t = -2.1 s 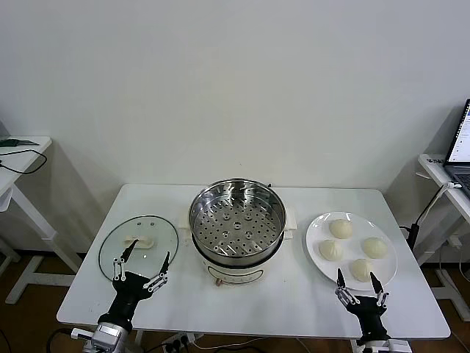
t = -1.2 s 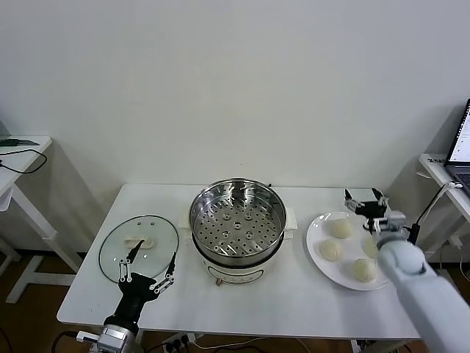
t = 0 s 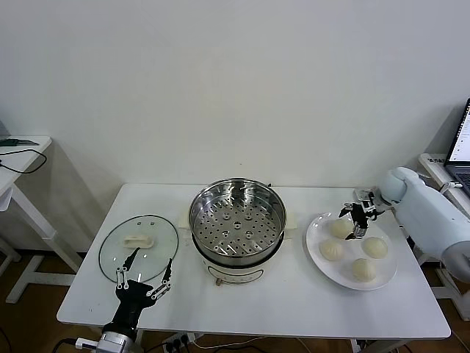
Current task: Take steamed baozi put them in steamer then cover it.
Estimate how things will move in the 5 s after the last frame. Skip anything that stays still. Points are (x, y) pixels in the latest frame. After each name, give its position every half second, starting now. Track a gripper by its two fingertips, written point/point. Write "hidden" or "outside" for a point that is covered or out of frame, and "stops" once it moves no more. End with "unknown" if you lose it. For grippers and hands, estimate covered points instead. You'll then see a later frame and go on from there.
white baozi: (341, 229) (339, 223) (338, 217) (293, 206) (249, 196) (237, 199) (232, 206) stops
robot's right gripper: (342, 216)/(349, 238) (341, 218)/(347, 238) (325, 191)/(336, 208) (262, 171)/(281, 183) (230, 194)/(252, 199) (225, 203)/(247, 207) (222, 201)/(249, 205) (277, 169)/(297, 190) (330, 209)/(341, 234) (333, 232)/(340, 256) (331, 240)/(336, 262)

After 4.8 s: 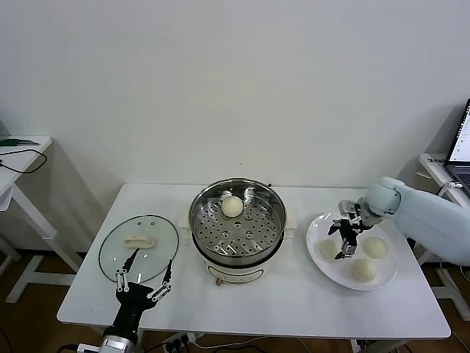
white baozi: (331, 250) (330, 250) (322, 226) (283, 194) (241, 205) (219, 218) (215, 227) stops
robot's right gripper: (332, 238)/(337, 262) (331, 241)/(335, 259) (315, 201)/(323, 219) (259, 190)/(269, 210) (226, 201)/(235, 221) (214, 213)/(223, 232) (211, 219)/(221, 240) (210, 216)/(221, 240) (254, 191)/(267, 216) (330, 209)/(343, 234) (354, 242)/(366, 268)

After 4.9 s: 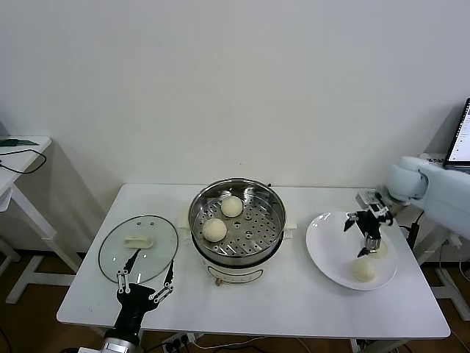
white baozi: (363, 270) (363, 270) (362, 267) (339, 252) (291, 223) (253, 216) (248, 236) (248, 242) stops
robot's right gripper: (352, 238)/(364, 263) (359, 255)/(372, 281) (359, 261)/(369, 281) (337, 224)/(351, 244) (270, 196)/(293, 207) (241, 223)/(265, 223) (239, 242)/(262, 238) (238, 247)/(263, 241) (237, 232)/(265, 227) (278, 179)/(303, 196) (358, 196)/(370, 220)

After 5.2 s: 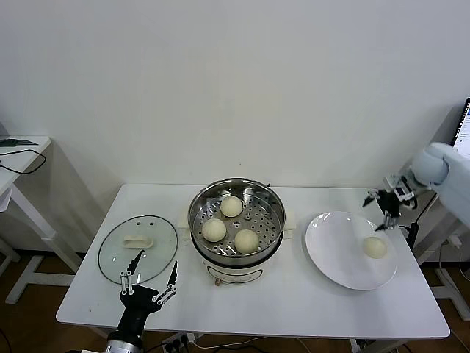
white baozi: (375, 247) (375, 247) (375, 247) (376, 238) (325, 195) (285, 200) (260, 206) (259, 212) (258, 216) stops
robot's left gripper: (141, 250)/(176, 261) (139, 252)/(174, 262) (138, 251)/(173, 262) (139, 249)/(174, 260) (142, 248)/(177, 259) (142, 247)/(177, 258) (141, 247)/(176, 258) (139, 246)/(174, 257) (137, 245)/(172, 255) (134, 240)/(169, 251) (127, 223)/(160, 235)
robot's right gripper: (371, 213)/(381, 237) (375, 231)/(383, 255) (372, 237)/(379, 258) (370, 226)/(377, 245) (313, 186)/(323, 204) (266, 189)/(276, 207) (256, 204)/(266, 220) (255, 207)/(266, 224) (253, 203)/(266, 224) (236, 167)/(244, 194) (291, 113)/(268, 135)

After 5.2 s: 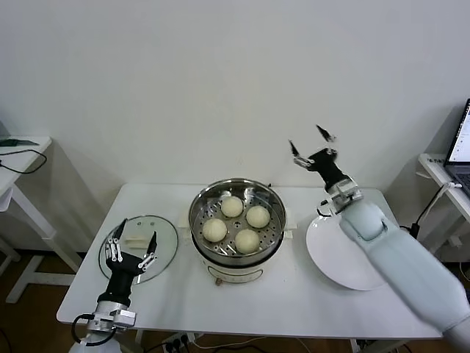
glass lid with white handle: (139, 249) (139, 249) (139, 249) (139, 249) (139, 249) (139, 249) (139, 249) (132, 241) (116, 222) (164, 217) (212, 211)
robot's left gripper: (125, 219)/(156, 232) (130, 227)/(146, 243) (131, 231)/(140, 247) (131, 227)/(138, 243) (132, 222)/(140, 237) (133, 220)/(140, 235) (135, 225)/(138, 231) (135, 227)/(136, 229) (111, 200)/(113, 202) (138, 164)/(140, 166) (204, 174)/(206, 177)
robot's right gripper: (326, 131)/(298, 144) (364, 197)/(335, 199) (366, 220)/(336, 220) (367, 229)/(337, 227) stops

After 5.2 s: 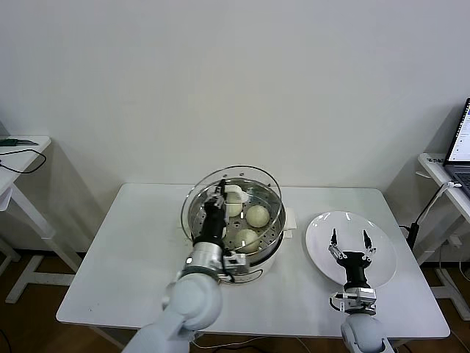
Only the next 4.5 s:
glass lid with white handle: (231, 209) (243, 212) (241, 213) (239, 214) stops
robot's left gripper: (221, 178)/(222, 181) (238, 182)/(239, 186) (240, 186)/(240, 189) (239, 186)/(239, 189) (238, 188)/(238, 191) (238, 189)/(238, 192) (237, 186)/(237, 196) (230, 186)/(232, 203) (215, 191)/(224, 214) (164, 189)/(190, 208)

